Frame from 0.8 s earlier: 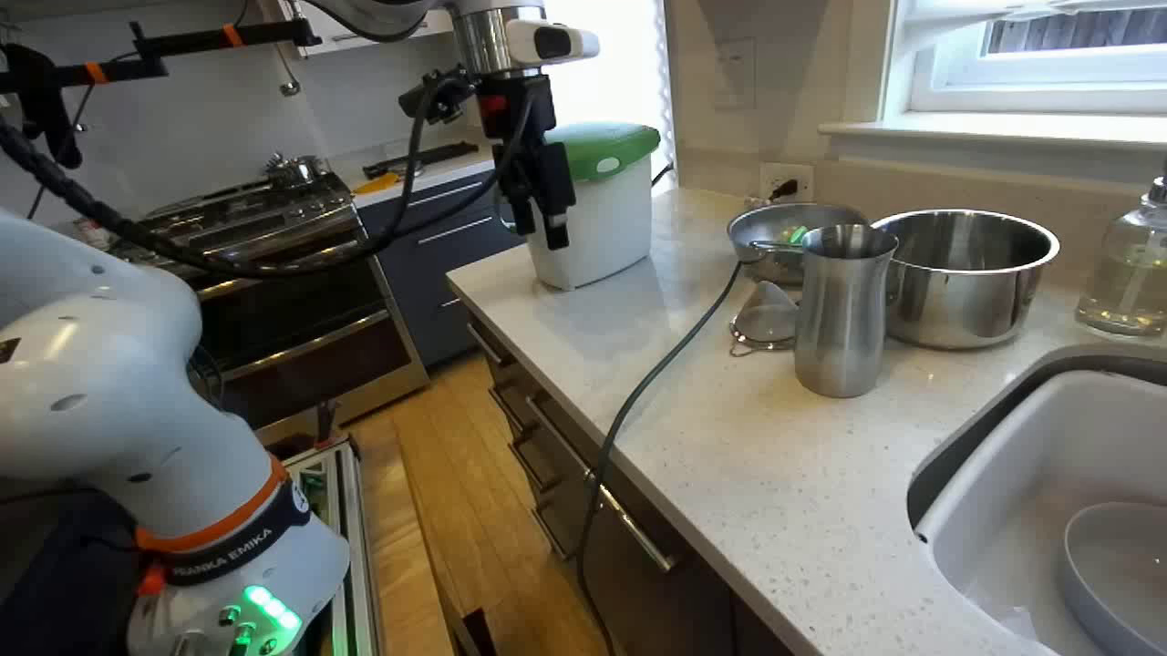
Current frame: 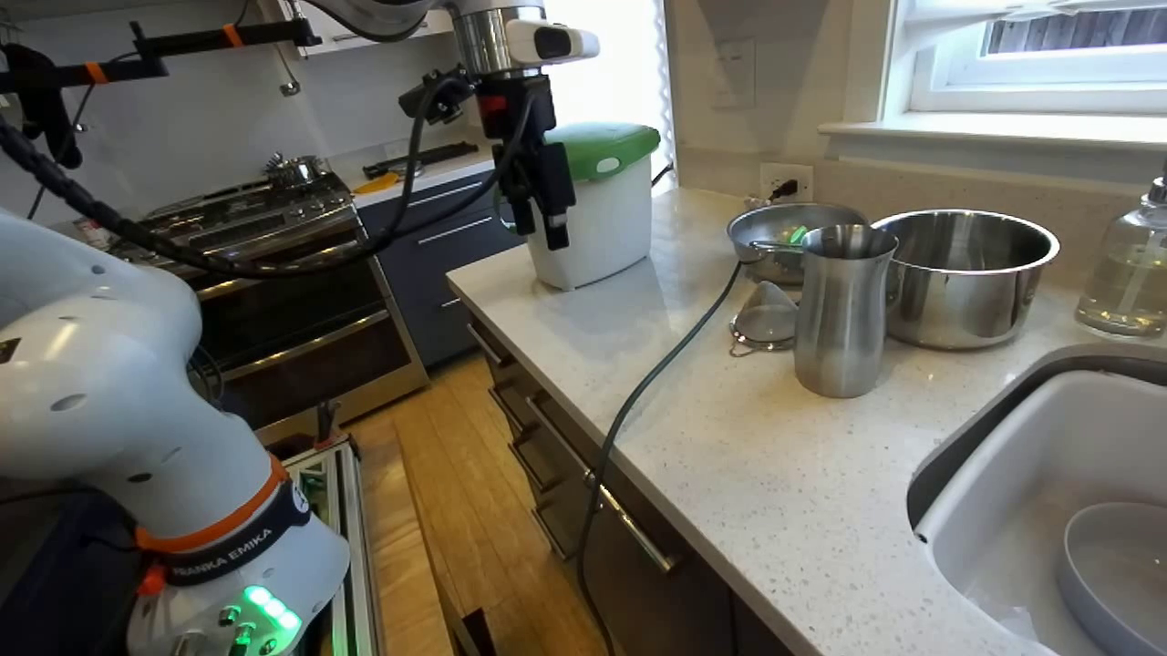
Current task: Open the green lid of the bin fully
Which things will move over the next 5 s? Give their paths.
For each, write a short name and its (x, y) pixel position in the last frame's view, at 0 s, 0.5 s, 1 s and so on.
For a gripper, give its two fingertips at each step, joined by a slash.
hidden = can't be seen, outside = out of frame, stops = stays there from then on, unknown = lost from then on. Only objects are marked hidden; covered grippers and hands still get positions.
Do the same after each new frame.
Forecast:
gripper: (560, 247)/(529, 233) (560, 247)/(529, 233) (582, 220)/(552, 203) (591, 190)/(564, 156) (596, 180)/(565, 134) (587, 176)/(556, 127) (552, 169)/(521, 113) (569, 182)/(541, 123) (594, 193)/(568, 137) (602, 177)/(579, 121) (603, 185)/(581, 130)

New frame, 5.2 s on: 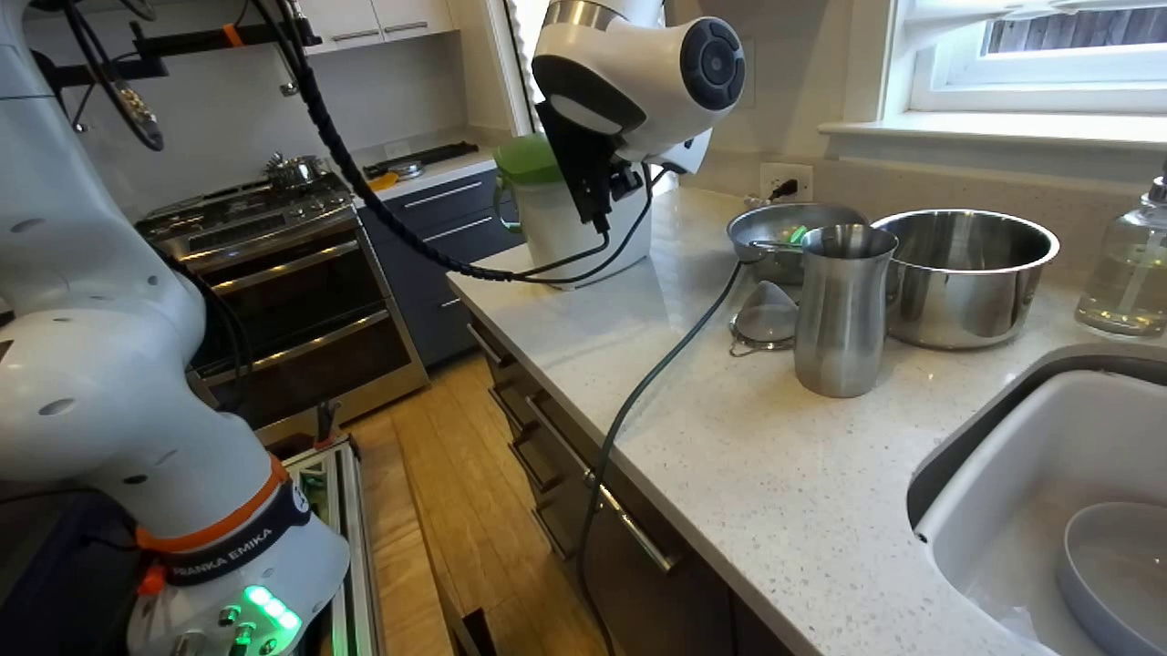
green bin lid: (578, 149) (578, 149) (578, 144) (571, 117) (554, 87) (541, 76) (531, 69) stops
gripper: (603, 183)/(581, 127) (604, 179)/(582, 123) (602, 168)/(578, 112) (590, 130)/(558, 74) (572, 70)/(533, 17) (543, 43)/outside (523, 25)/outside (517, 32)/outside (517, 23)/outside (510, 16)/outside (527, 22)/outside

